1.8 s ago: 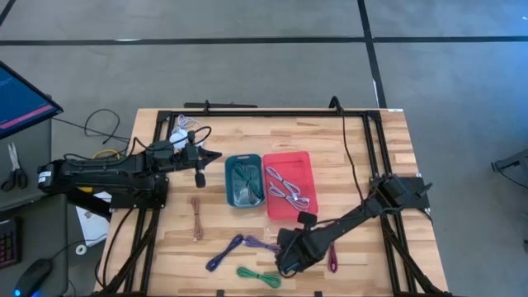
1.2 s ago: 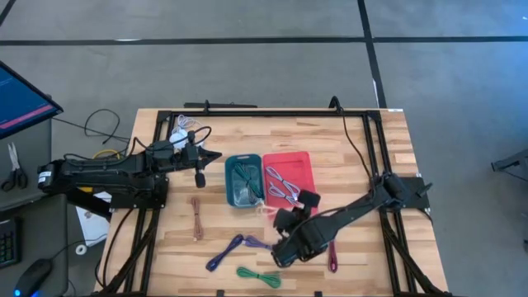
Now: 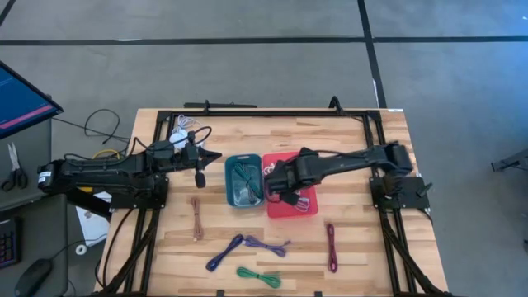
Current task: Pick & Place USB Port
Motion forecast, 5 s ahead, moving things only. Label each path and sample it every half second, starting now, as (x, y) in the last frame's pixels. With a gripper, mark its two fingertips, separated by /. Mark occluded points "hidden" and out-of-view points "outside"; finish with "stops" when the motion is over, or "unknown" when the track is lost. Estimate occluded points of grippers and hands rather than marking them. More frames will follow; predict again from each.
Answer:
robot's right gripper: (296, 174)/(296, 174) (297, 177)/(297, 177) (295, 176)/(295, 176) (290, 177)/(293, 173) (305, 186)/(306, 182) (318, 179)/(319, 176) (324, 153)/(326, 149) (318, 157)/(320, 154) (335, 183)/(338, 180) (342, 220)/(349, 216) (332, 243)/(344, 235)

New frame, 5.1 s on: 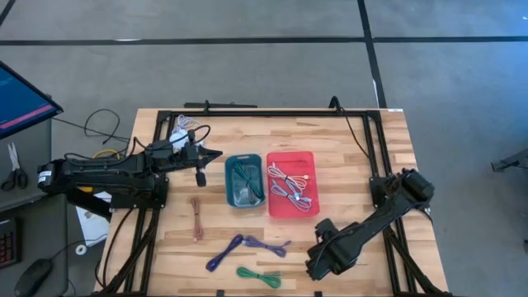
maroon coiled cable: (332, 248) (332, 248) (330, 247) (320, 234) (300, 205) (281, 177) (258, 173) (246, 178) (247, 181) (248, 185) (248, 186)
robot's right gripper: (330, 245)/(341, 238) (327, 255)/(336, 248) (330, 258)/(334, 255) (338, 243)/(339, 242) (320, 203)/(320, 203) (287, 176)/(287, 176) (261, 175)/(261, 175) (247, 186)/(247, 186) (248, 184)/(249, 182) (248, 183)/(250, 176) (269, 167)/(271, 162)

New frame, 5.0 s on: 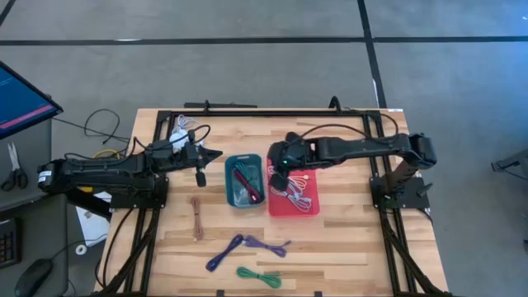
robot's left gripper: (223, 153)/(223, 153) (223, 153)/(223, 153) (223, 153)/(223, 153) (223, 153)/(223, 153) (223, 153)/(223, 153) (219, 143)/(219, 144) (211, 144)/(211, 144) (199, 169)/(199, 169) (194, 184)/(195, 184) (193, 186)/(195, 187) (189, 186)/(197, 190)
robot's right gripper: (269, 167)/(271, 162) (291, 172)/(291, 171) (310, 173)/(310, 172) (321, 172)/(321, 171) (326, 164)/(327, 163) stops

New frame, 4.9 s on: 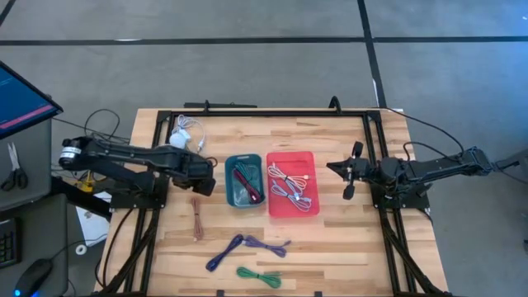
rose gold coiled cable: (197, 219) (197, 219) (206, 221) (207, 221) (208, 221) (209, 219) (212, 214) (219, 203) (241, 185) (264, 179) (277, 179)
robot's left gripper: (190, 185)/(197, 188) (178, 204)/(187, 208) (199, 209)/(205, 211) (204, 215)/(210, 218) (208, 212)/(213, 215) (209, 215)/(212, 217) (217, 207)/(217, 207) (221, 197)/(221, 197) (244, 177)/(244, 178) (267, 171)/(267, 172) (286, 172)/(286, 173)

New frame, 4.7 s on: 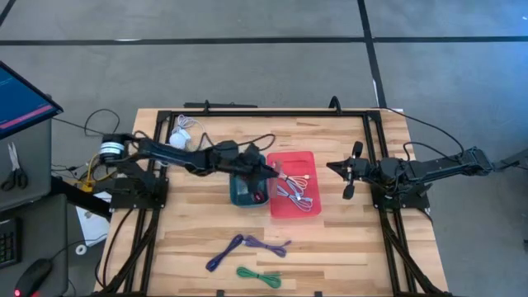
rose gold coiled cable: (274, 180) (279, 179) (285, 177) (293, 179) stops
robot's left gripper: (278, 174)/(278, 174) (290, 170)/(290, 171) (289, 174)/(289, 174) (288, 171)/(290, 176) (276, 166)/(276, 171) (240, 187)/(239, 190) (230, 176)/(230, 179) (223, 176)/(223, 177) (212, 172)/(212, 172) stops
robot's right gripper: (326, 165)/(326, 164) (326, 165)/(326, 164) (327, 162)/(327, 162) (327, 162)/(327, 162) (327, 162)/(327, 162) (327, 162)/(327, 162) (326, 166)/(326, 165) (327, 164)/(327, 164) (327, 164)/(327, 164) (319, 167)/(319, 166) (296, 190)/(296, 190)

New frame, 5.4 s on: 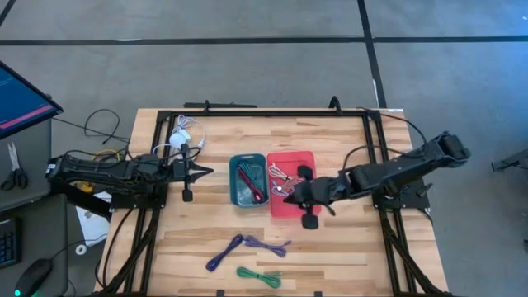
cream coiled cable: (288, 177) (288, 177) (288, 177) (288, 177) (288, 177) (289, 180) (291, 191) (293, 200) (291, 196) stops
rose gold coiled cable: (293, 179) (293, 179) (293, 179) (293, 179) (293, 179) (293, 184) (293, 201) (294, 214) stops
red plastic tray: (294, 185) (294, 185) (294, 185) (294, 185) (294, 185) (294, 187) (295, 193) (296, 198) (295, 193) (295, 189) (295, 188)
robot's right gripper: (285, 202)/(285, 202) (280, 224)/(280, 224) (270, 242)/(270, 242) (266, 238)/(266, 238) (271, 236)/(272, 230) (273, 243)/(274, 233) (272, 252)/(274, 243) (273, 265)/(274, 258) (265, 252)/(265, 246) (269, 264)/(270, 257) (269, 267)/(272, 262)

